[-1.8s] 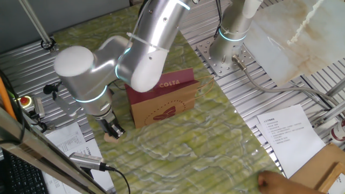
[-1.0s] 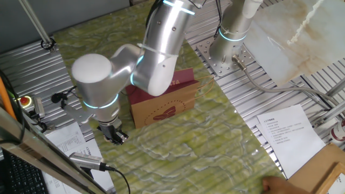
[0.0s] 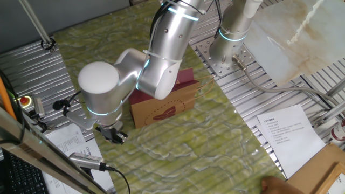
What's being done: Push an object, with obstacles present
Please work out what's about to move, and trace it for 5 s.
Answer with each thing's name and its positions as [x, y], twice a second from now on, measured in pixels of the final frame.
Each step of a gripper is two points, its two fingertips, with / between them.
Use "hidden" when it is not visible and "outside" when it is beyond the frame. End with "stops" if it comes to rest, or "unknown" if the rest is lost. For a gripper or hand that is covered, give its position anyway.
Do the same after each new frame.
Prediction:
small wooden block: [112, 134] [113, 130] [114, 127] [115, 126] [115, 125] [113, 121] [112, 120] [112, 119] [111, 118] [111, 116] [111, 114]
gripper: [114, 141]/[114, 141] [113, 135]/[113, 135] [114, 131]/[114, 131] [114, 128]/[114, 128] [115, 127]/[115, 127] [117, 124]/[117, 124] [117, 123]/[117, 123] [114, 126]/[114, 126] stops

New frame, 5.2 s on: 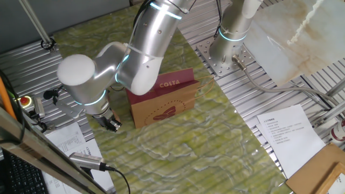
small wooden block: [112, 113] [110, 112] [110, 110] [109, 108] [106, 102] [106, 102] [106, 102] [107, 101] stops
gripper: [112, 130]/[112, 130] [112, 124]/[112, 124] [112, 119]/[112, 119] [111, 114]/[111, 114] [113, 106]/[113, 106] [111, 107]/[111, 107] [104, 113]/[104, 113] [103, 115]/[103, 115] [104, 113]/[104, 113] [107, 110]/[107, 110] [110, 106]/[110, 106]

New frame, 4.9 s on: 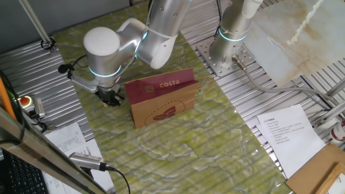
small wooden block: [108, 99] [108, 99] [108, 99] [109, 99] [109, 99] [109, 99] [109, 98] [109, 98] [110, 97] [112, 96] [115, 95]
gripper: [110, 106]/[110, 106] [110, 107]/[110, 107] [106, 110]/[106, 110] [104, 111]/[104, 111] [104, 112]/[104, 112] [101, 106]/[101, 106] [99, 101]/[99, 101] [99, 103]/[99, 103] [102, 100]/[102, 100] [104, 99]/[104, 99] [104, 98]/[104, 98]

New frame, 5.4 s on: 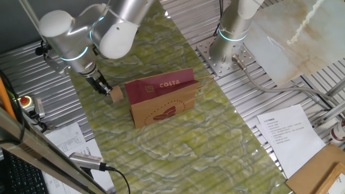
small wooden block: [116, 94] [121, 92] [127, 89] [131, 87] [133, 86] stops
gripper: [108, 96]/[108, 96] [113, 94]/[113, 94] [119, 93]/[119, 93] [124, 91]/[124, 91] [126, 90]/[126, 90] [127, 89]/[127, 89] [127, 89]/[127, 89] [127, 89]/[127, 89] [121, 93]/[121, 93] [122, 91]/[122, 91] [127, 89]/[127, 89]

